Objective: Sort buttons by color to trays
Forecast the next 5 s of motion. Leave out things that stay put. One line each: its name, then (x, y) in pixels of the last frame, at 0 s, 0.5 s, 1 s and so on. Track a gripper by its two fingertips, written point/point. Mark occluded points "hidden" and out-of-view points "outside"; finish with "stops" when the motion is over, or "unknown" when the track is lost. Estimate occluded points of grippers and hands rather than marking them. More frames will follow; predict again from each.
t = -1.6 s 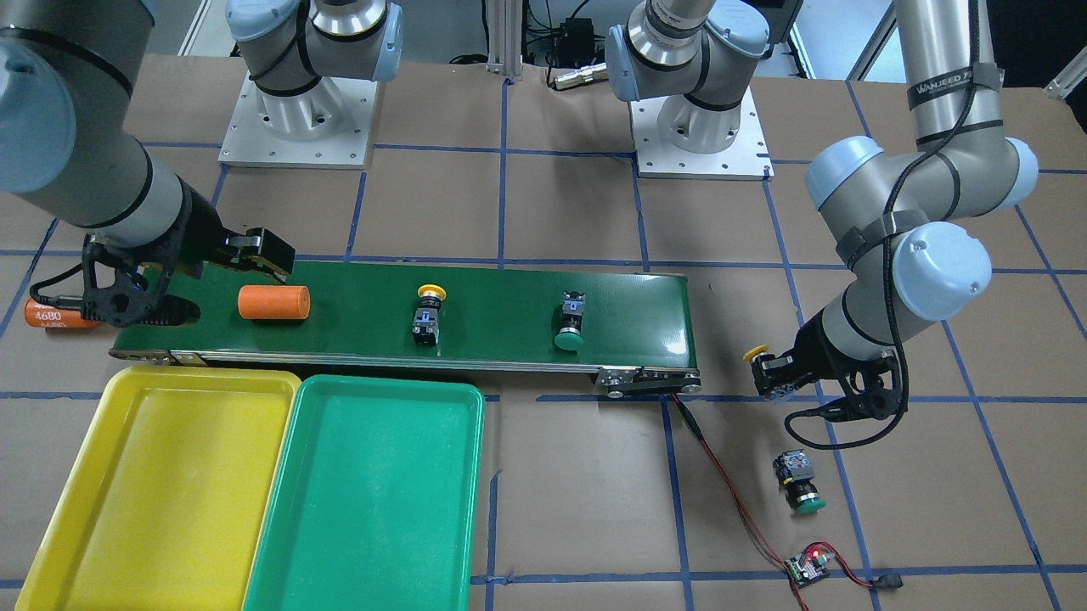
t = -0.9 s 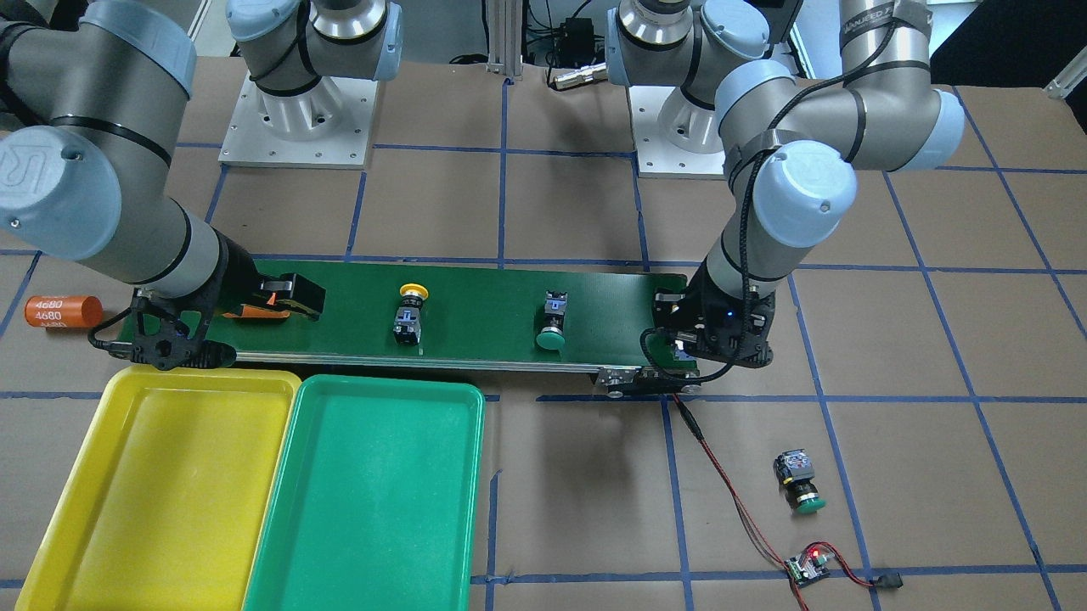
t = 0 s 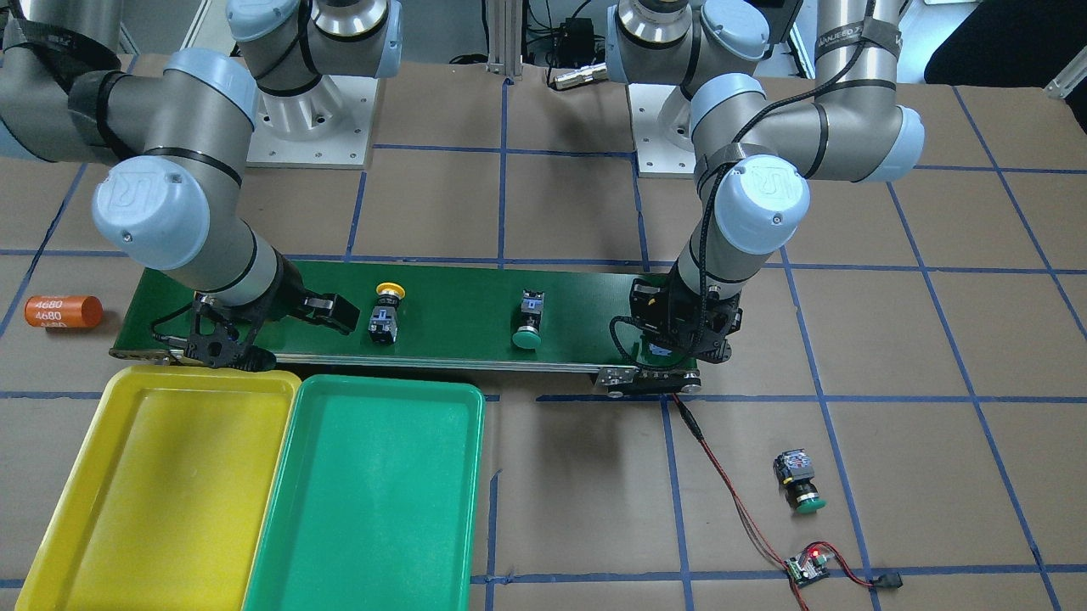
yellow-capped push button: (386, 312) (373, 312) (360, 312) (347, 312) (334, 317) (317, 337) (285, 371) (250, 408) (214, 444) stops
green-capped push button: (530, 319) (516, 319) (503, 319) (490, 318) (477, 317) (461, 317) (448, 317) (434, 316) (420, 316) (406, 315) (392, 314)
yellow-capped push button: (659, 328) (647, 327) (635, 326) (623, 325) (609, 324) (594, 323) (580, 322) (566, 322) (553, 322) (539, 322) (525, 321)
green-capped push button: (798, 480) (798, 480) (798, 480) (798, 480) (799, 480) (801, 480) (792, 451) (780, 415) (768, 379) (730, 359) (689, 340)
plain orange cylinder: hidden hidden (200, 299) (187, 298) (177, 297) hidden hidden hidden hidden hidden (105, 317)
robot's left gripper: (681, 337)/(651, 328) (717, 345)/(653, 328) (820, 397)/(754, 392) (850, 443)/(789, 444) (840, 453)/(782, 455) (833, 458)/(776, 459) (815, 461)/(778, 462) (817, 440)/(790, 441) (781, 365)/(753, 365) (706, 327)/(679, 324) (689, 321)/(664, 317)
robot's right gripper: (349, 327)/(286, 314) (356, 325)/(295, 313) (358, 328)/(298, 316) (359, 330)/(299, 318) (351, 331)/(314, 324) (327, 351)/(305, 347) (242, 421)/(216, 417) (232, 420)/(167, 411) (269, 355)/(204, 345) (303, 340)/(244, 331) (308, 329)/(249, 322)

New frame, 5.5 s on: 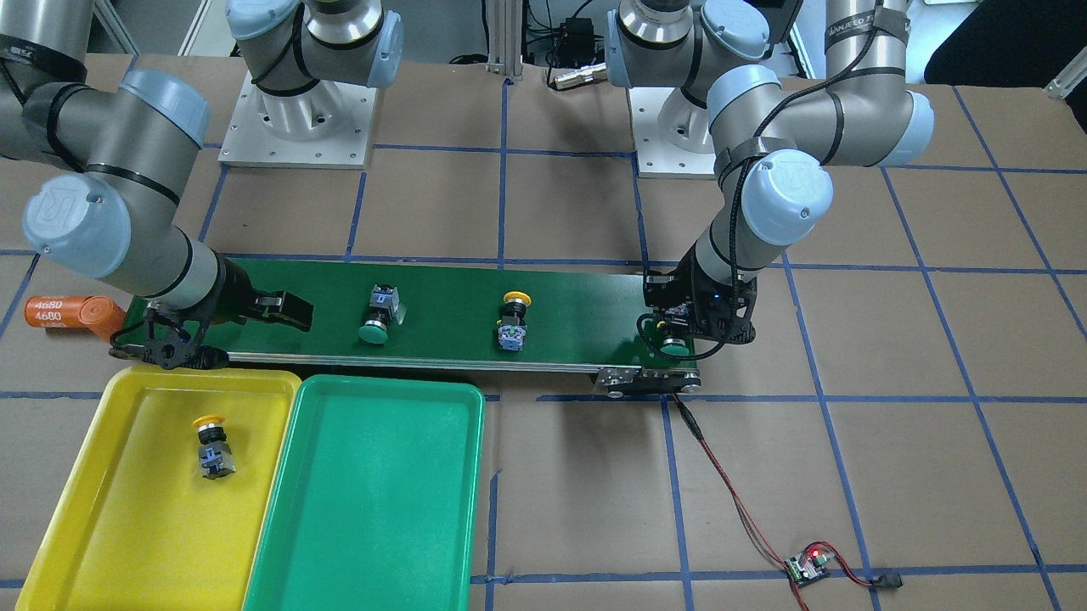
green-capped push button: (379, 314) (366, 313) (354, 313) (338, 312) (322, 312) (306, 312) (291, 312) (301, 345) (326, 394) (350, 443) (367, 480)
yellow-capped push button: (513, 321) (500, 320) (488, 319) (472, 319) (456, 319) (441, 318) (426, 318) (412, 317) (399, 316) (385, 316) (372, 316)
green-capped push button: (673, 331) (661, 330) (649, 329) (635, 329) (620, 329) (605, 328) (591, 328) (577, 327) (563, 327) (550, 326) (538, 326)
robot's left gripper: (684, 314)/(659, 311) (692, 314)/(643, 306) (747, 312)/(680, 304) (810, 232)/(733, 224) (822, 165)/(741, 163) (817, 159)/(738, 158) (816, 159)/(737, 157) (815, 160)/(736, 159) (817, 155)/(738, 153) (811, 155)/(733, 153) (797, 155)/(720, 149)
robot's right gripper: (309, 325)/(251, 319) (309, 324)/(249, 320) (307, 323)/(247, 323) (309, 322)/(249, 321) (310, 321)/(250, 320) (315, 317)/(256, 316) (311, 316)/(262, 315) (296, 319)/(275, 319) (295, 366)/(271, 365) (358, 444)/(334, 444) (365, 427)/(301, 423)

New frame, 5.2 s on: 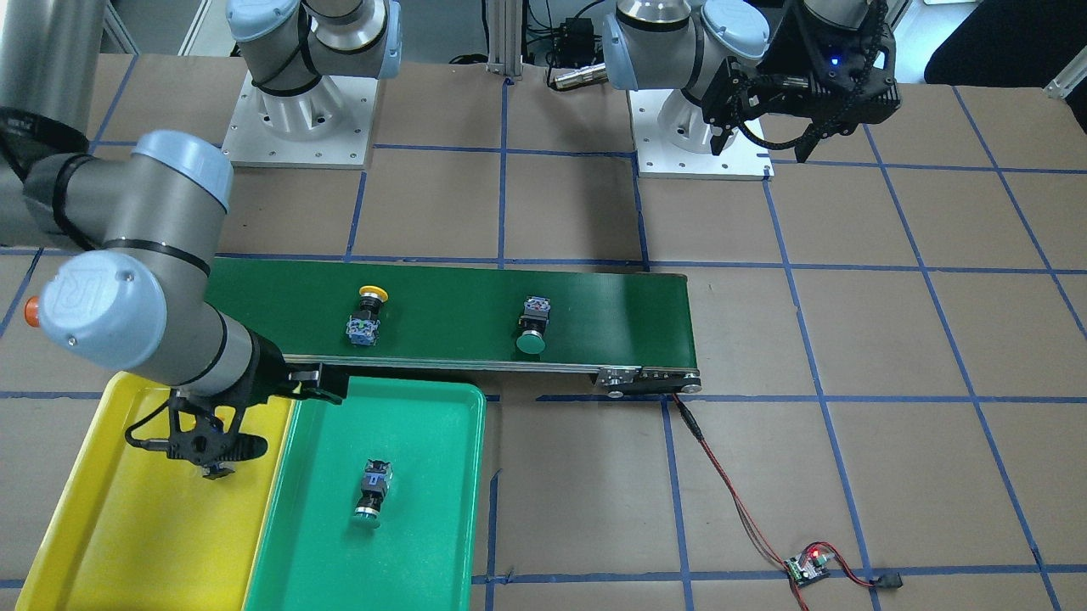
yellow-capped push button: (367, 316) (354, 315) (340, 314) (327, 314) (312, 313) (297, 313) (283, 312) (238, 359) (191, 407) (168, 471) (157, 543)
green-capped push button: (533, 326) (520, 325) (507, 324) (493, 323) (480, 322) (467, 322) (454, 322) (440, 322) (426, 321) (412, 320) (398, 319)
robot's left gripper: (795, 155)/(719, 149) (796, 162)/(719, 156) (800, 165)/(722, 160) (800, 166)/(722, 160) (797, 169)/(720, 163) (796, 170)/(720, 165) (794, 169)/(718, 164) (801, 156)/(723, 152) (808, 141)/(730, 139) (809, 137)/(731, 136) (806, 146)/(729, 145)
robot's right gripper: (335, 393)/(267, 393) (288, 325)/(230, 322) (302, 321)/(245, 322) (312, 319)/(257, 321) (316, 316)/(262, 319) (316, 315)/(262, 317) (302, 319)/(255, 319) (263, 325)/(235, 325) (206, 401)/(174, 402) (191, 455)/(145, 457) (249, 387)/(179, 391)

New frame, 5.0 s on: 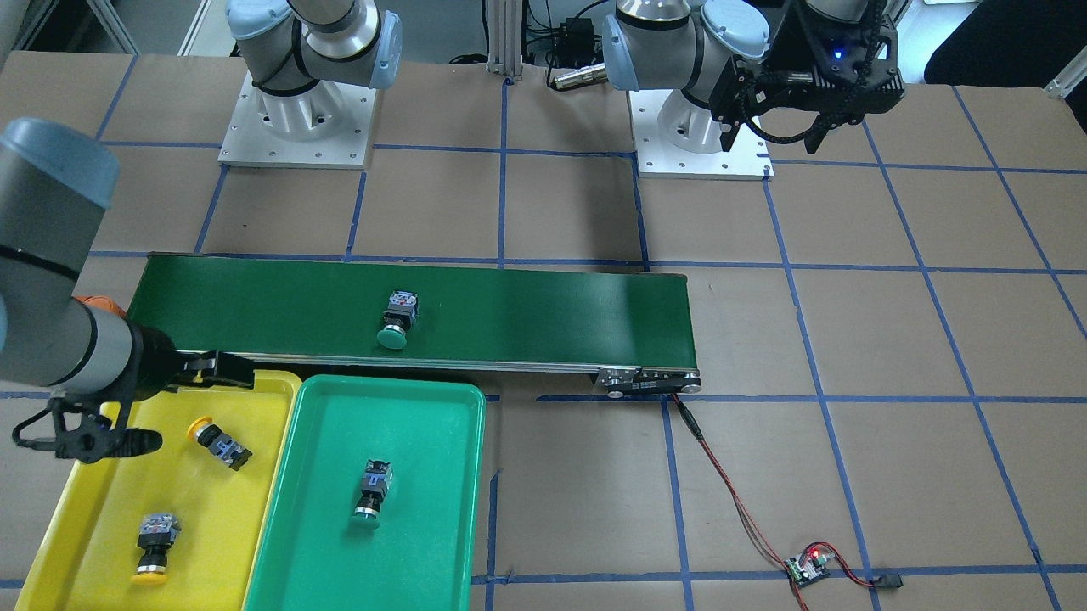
green-capped push button: (397, 319) (384, 319) (370, 319) (357, 319) (345, 317) (331, 317) (317, 317) (301, 317) (291, 326) (301, 366) (311, 405)
robot's left gripper: (806, 146)/(729, 145) (806, 151)/(729, 149) (807, 156)/(730, 154) (808, 157)/(731, 156) (811, 162)/(734, 161) (814, 168)/(736, 167) (816, 170)/(738, 169) (815, 171)/(737, 171) (815, 173)/(737, 173) stops
robot's right gripper: (254, 377)/(185, 381) (299, 309)/(236, 312) (291, 309)/(233, 311) (302, 308)/(246, 311) (310, 308)/(256, 312) (315, 305)/(262, 310) (317, 304)/(265, 308) (318, 305)/(265, 309) (314, 312)/(268, 313) (275, 324)/(249, 325) (269, 398)/(240, 398)

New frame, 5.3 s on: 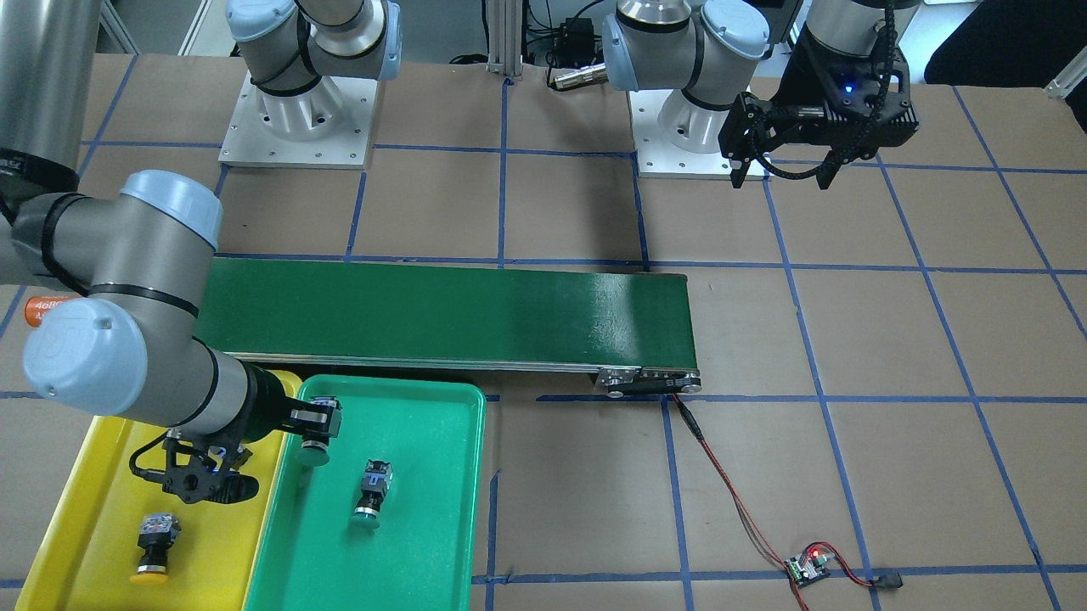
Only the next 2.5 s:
green-capped push button: (318, 431) (340, 465) stops
robot's right gripper: (333, 428)/(305, 424) (315, 443)/(248, 431) (357, 305)/(274, 301) (299, 227)/(209, 228) stops

